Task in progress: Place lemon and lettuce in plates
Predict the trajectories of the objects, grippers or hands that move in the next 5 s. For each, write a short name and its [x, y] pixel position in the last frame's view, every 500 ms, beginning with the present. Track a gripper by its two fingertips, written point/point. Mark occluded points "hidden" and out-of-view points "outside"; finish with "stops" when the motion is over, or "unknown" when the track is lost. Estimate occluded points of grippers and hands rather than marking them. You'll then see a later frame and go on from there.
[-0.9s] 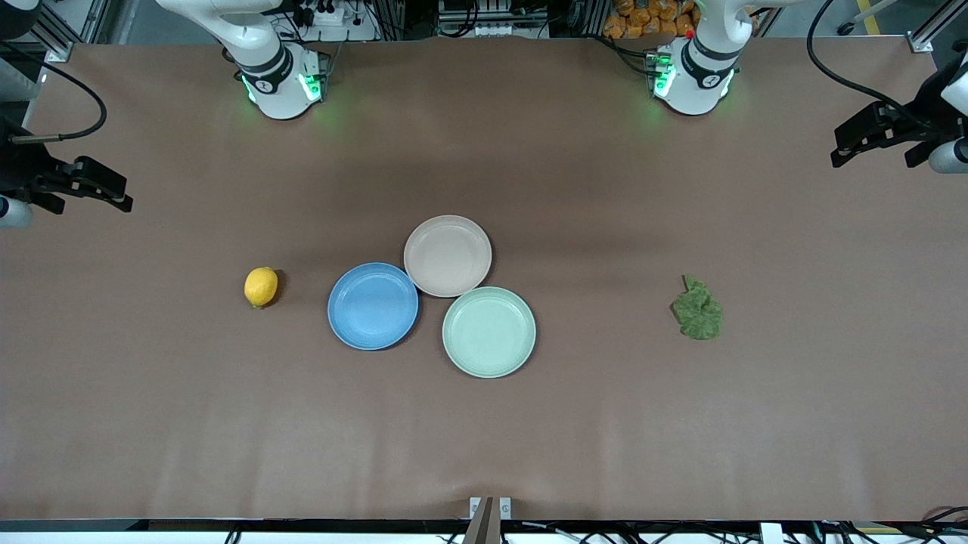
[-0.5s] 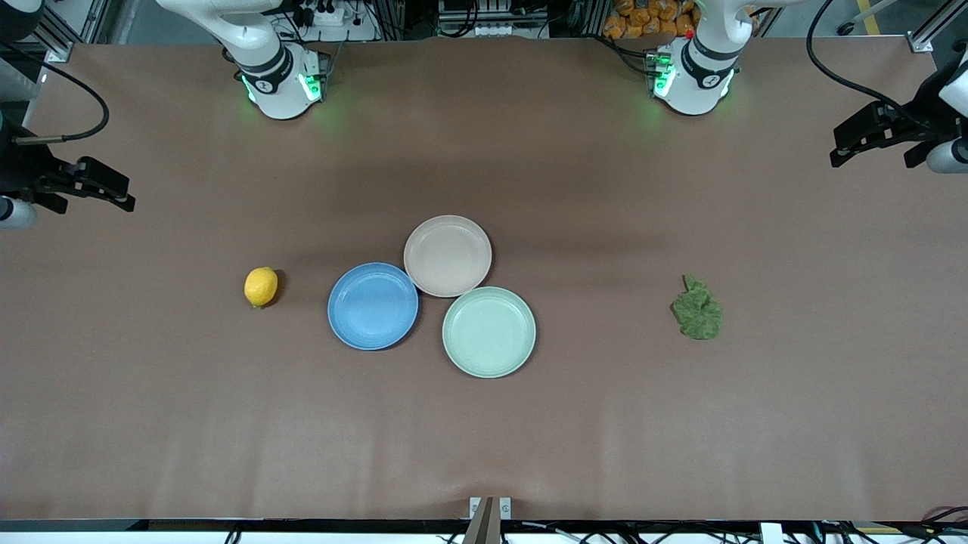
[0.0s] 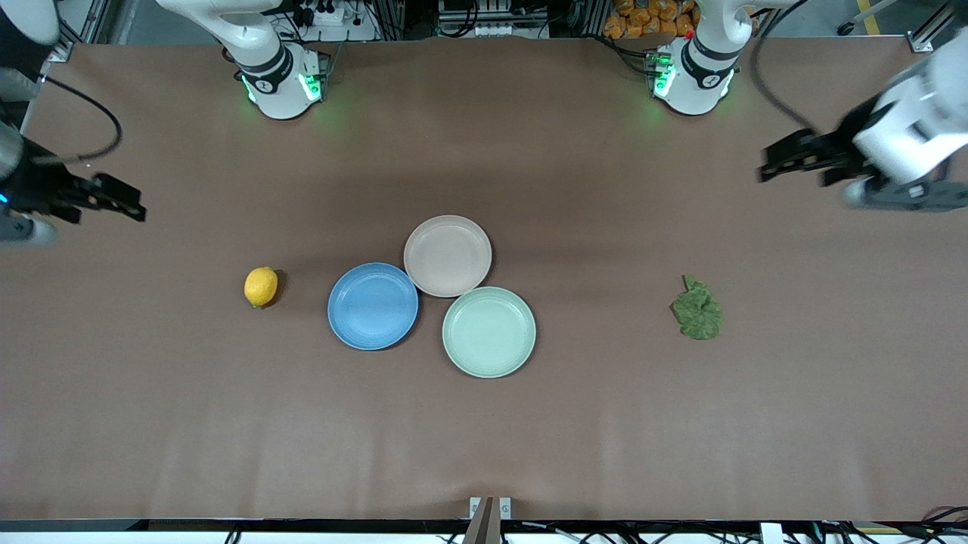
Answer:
yellow lemon: [262, 287] [262, 287] [262, 287] [262, 287] [262, 287] [260, 287] [308, 292] [356, 298] [362, 303] stops
green lettuce leaf: [697, 310] [697, 310] [697, 310] [697, 310] [697, 310] [697, 310] [699, 312] [699, 314] [661, 311] [602, 296] [526, 275]
robot's left gripper: [759, 178]/[816, 181] [633, 205]/[684, 198] [639, 222]/[690, 217] [712, 260]/[763, 265] [690, 286]/[734, 291] [687, 294]/[728, 297] [685, 303]/[717, 306] [698, 307]/[701, 307] [682, 307]/[683, 307] [597, 281]/[598, 281] [519, 261]/[520, 260]
robot's right gripper: [84, 219]/[143, 217] [164, 273]/[212, 275] [218, 279]/[259, 287] [233, 283]/[271, 291] [246, 283]/[276, 289] [248, 286]/[272, 289] [285, 289]/[310, 289] [344, 295]/[369, 295] [353, 297]/[377, 297] [335, 303]/[374, 303] [238, 306]/[287, 303]

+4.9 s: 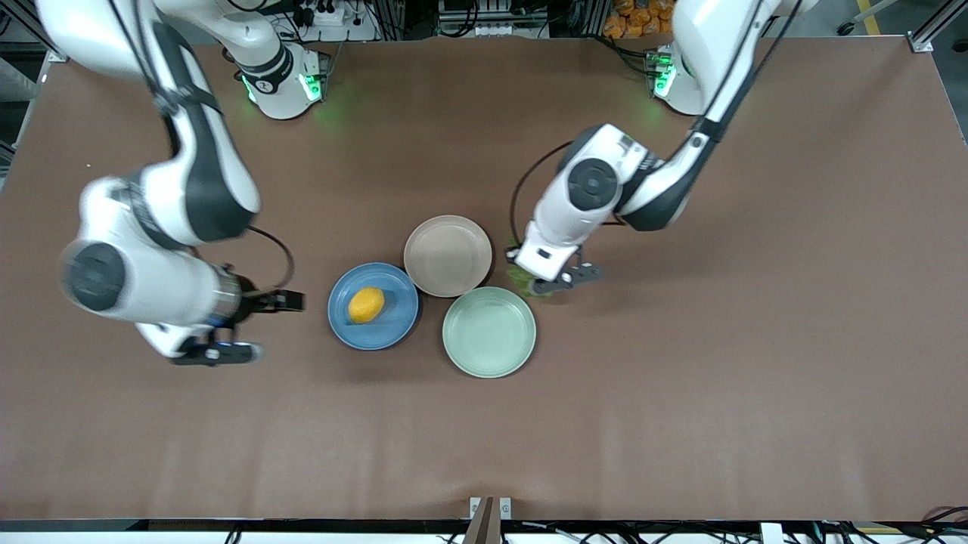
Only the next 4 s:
green lettuce leaf: [534, 278] [476, 258] [468, 260] [459, 262] stops
robot's left gripper: [528, 263]/[529, 263] [471, 243]/[471, 242] [446, 250]/[463, 242] [494, 270]/[537, 256] [641, 282]/[693, 277] [768, 255]/[827, 254] [810, 218]/[873, 219] [820, 203]/[885, 203] [817, 199]/[883, 199]
robot's right gripper: [253, 308]/[301, 305] [148, 270]/[202, 265] [99, 221]/[157, 217] [66, 217]/[126, 215] [46, 214]/[106, 214] [48, 215]/[108, 214] [42, 218]/[103, 218] stops

